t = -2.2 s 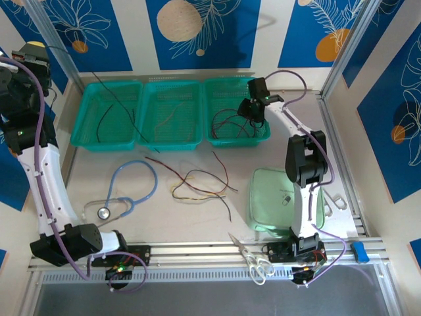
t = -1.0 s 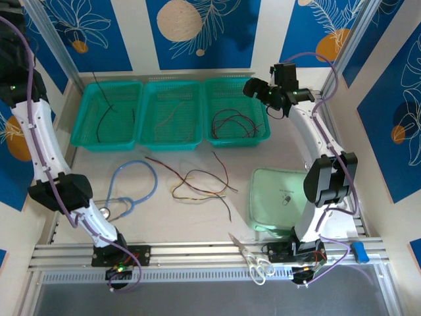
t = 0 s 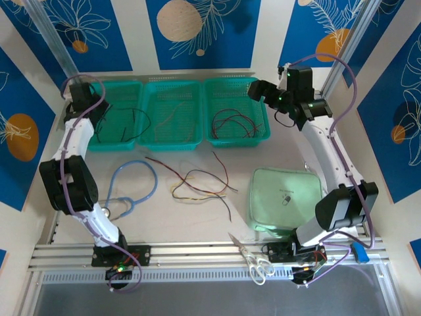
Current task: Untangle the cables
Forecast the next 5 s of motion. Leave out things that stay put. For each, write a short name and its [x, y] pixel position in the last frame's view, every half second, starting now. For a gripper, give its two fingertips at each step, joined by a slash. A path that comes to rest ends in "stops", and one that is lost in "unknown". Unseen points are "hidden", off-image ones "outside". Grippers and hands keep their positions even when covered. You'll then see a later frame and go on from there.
black cable: [125, 121] [115, 118] [112, 118] [118, 123] stops
robot's left gripper: [99, 106]/[99, 106] [70, 95]/[70, 94] [77, 102]/[77, 102] [105, 116]/[106, 115] [107, 131]/[117, 122] [89, 107]/[105, 95] [118, 127]/[135, 119] [130, 162]/[145, 154] [134, 162]/[149, 154] [136, 162]/[149, 154] [142, 165]/[156, 159]
robot's right gripper: [253, 90]/[272, 98] [251, 95]/[271, 102] [250, 95]/[270, 102] [250, 96]/[270, 103] [249, 98]/[269, 104] [249, 99]/[269, 105] [222, 142]/[242, 139] [220, 191]/[232, 186] [228, 206]/[236, 203] [227, 211]/[232, 209] [224, 204]/[225, 203]

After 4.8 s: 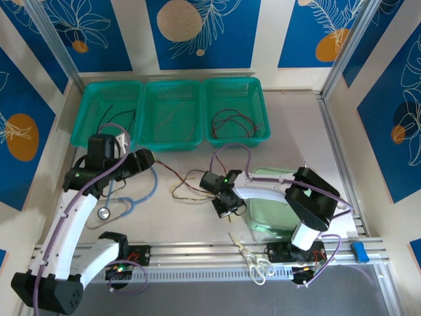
black cable: [193, 188] [195, 173] [192, 171] [189, 170] [185, 168] [184, 167] [183, 167] [182, 167] [181, 166] [178, 154] [167, 139]
red cable: [195, 175] [199, 166] [198, 165] [197, 165] [196, 164] [195, 164] [194, 164] [193, 165] [193, 164] [211, 153] [241, 140]
robot's left gripper: [139, 165]/[153, 158] [153, 164]/[165, 159] [176, 164]/[185, 160] [198, 166]/[208, 164] [207, 164]/[207, 164] [207, 162]/[208, 162] [208, 160]/[208, 160] [205, 160]/[205, 160] [204, 160]/[204, 160] [188, 152]/[188, 152] [142, 135]/[142, 135]
robot's right gripper: [228, 210]/[228, 209] [225, 182]/[225, 182] [218, 172]/[219, 172] [209, 176]/[209, 176] [207, 176]/[208, 176] [226, 164]/[233, 157] [213, 171]/[218, 164] [213, 162]/[213, 162] [210, 162]/[211, 161] [231, 142]/[231, 142] [280, 132]/[280, 132]

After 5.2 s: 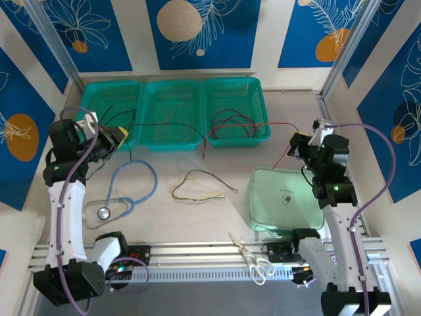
black cable: [161, 134] [123, 134] [121, 129] [122, 128] [123, 125] [114, 95] [108, 89] [103, 101] [105, 113] [115, 123] [115, 124]
red cable: [253, 136] [310, 142] [284, 107] [238, 88] [232, 107] [232, 114] [233, 117] stops
robot's left gripper: [126, 133]/[126, 132] [107, 130]/[108, 130] [111, 122]/[112, 122] [112, 121]/[112, 120] [110, 113]/[110, 113] [101, 72]/[101, 71] [91, 51]/[91, 50] [93, 68]/[93, 68] [97, 108]/[98, 108] [123, 125]/[125, 124] [110, 115]/[124, 109]
robot's right gripper: [296, 134]/[296, 134] [319, 135]/[319, 135] [303, 102]/[304, 102] [251, 71]/[252, 71] [241, 101]/[242, 101] [239, 128]/[245, 129] [238, 105]/[258, 106] [241, 107]/[262, 108] [242, 117]/[263, 117] [243, 118]/[264, 118] [240, 125]/[262, 123]

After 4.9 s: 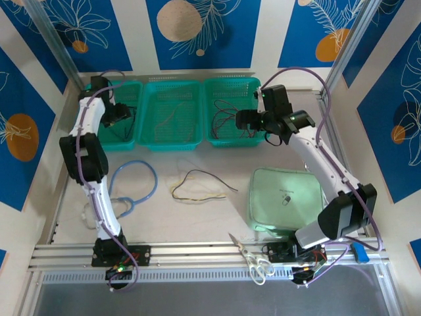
black cable: [201, 186] [201, 186] [201, 186] [201, 186] [201, 186] [201, 186] [201, 186] [200, 185] [199, 183] [200, 176] [201, 169]
yellow cable: [195, 192] [195, 192] [195, 192] [195, 192] [195, 192] [195, 192] [195, 192] [193, 191] [192, 188] [192, 179] [193, 170]
robot's left gripper: [115, 123]/[127, 118] [116, 109]/[130, 104] [150, 152]/[163, 150] [154, 173]/[167, 171] [157, 180]/[169, 178] [158, 181]/[170, 180] [157, 185]/[169, 182] [154, 187]/[167, 184] [154, 187]/[166, 184] [153, 186]/[166, 183] [153, 164]/[165, 162]
robot's right gripper: [241, 120]/[264, 119] [234, 159]/[255, 157] [231, 180]/[245, 179] [222, 192]/[230, 191] [221, 193]/[229, 192] [223, 190]/[230, 186] [213, 193]/[217, 187] [211, 197]/[216, 190] [210, 194]/[212, 191] [208, 193]/[208, 193] [206, 185]/[206, 185]

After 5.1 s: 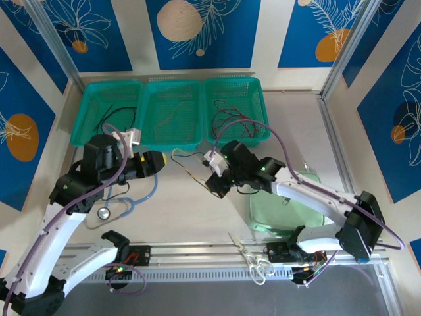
black cable: [201, 168] [212, 138] [216, 137] [214, 137] [215, 138] [216, 145] [204, 154] [191, 162] [185, 164] [190, 159] [205, 151]
yellow cable: [193, 169] [202, 135] [207, 132] [205, 130] [206, 131] [211, 134] [200, 138] [189, 141] [181, 141] [188, 136] [212, 129]
robot's left gripper: [155, 160]/[166, 158] [173, 154]/[180, 150] [195, 149]/[201, 147] [203, 147]/[207, 145] [205, 145]/[206, 145] [188, 141]/[188, 141] [174, 139]/[175, 139] [176, 142]/[177, 142] [176, 142]/[176, 142] [176, 144]/[176, 144] [175, 155]/[175, 155]
robot's right gripper: [207, 184]/[207, 184] [210, 156]/[210, 156] [210, 151]/[210, 151] [209, 150]/[209, 150] [208, 150]/[208, 150] [233, 138]/[234, 138] [250, 133]/[252, 134] [203, 141]/[211, 141] [182, 134]/[190, 136] [181, 136]/[181, 136] [215, 113]/[216, 113]

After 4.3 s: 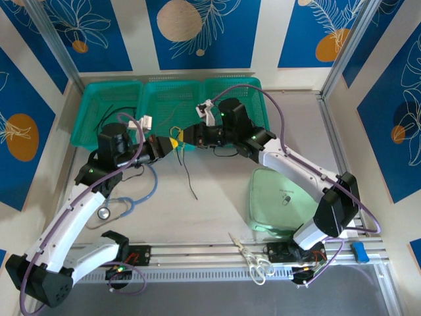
black cable: [184, 162] [199, 154] [214, 146] [232, 136] [244, 132] [233, 151] [223, 166] [218, 161] [201, 163] [176, 143] [154, 102]
yellow cable: [178, 139] [202, 132] [226, 124] [257, 114] [275, 106] [257, 116] [240, 125] [243, 124] [273, 105] [284, 99] [273, 106]
robot's left gripper: [176, 143]/[176, 143] [175, 150]/[176, 150] [175, 156]/[175, 156] [165, 159]/[166, 159] [159, 164]/[162, 161] [182, 138]/[190, 144] [211, 140]/[216, 152] [214, 146]/[214, 146] [191, 155]/[192, 156] [162, 138]/[162, 138] [136, 89]/[137, 89]
robot's right gripper: [179, 138]/[181, 138] [200, 121]/[200, 121] [241, 104]/[241, 104] [279, 98]/[279, 98] [308, 88]/[309, 88] [276, 93]/[277, 93] [255, 105]/[255, 105] [264, 101]/[264, 101] [311, 82]/[311, 82] [315, 84]/[315, 84] [302, 89]/[302, 89]

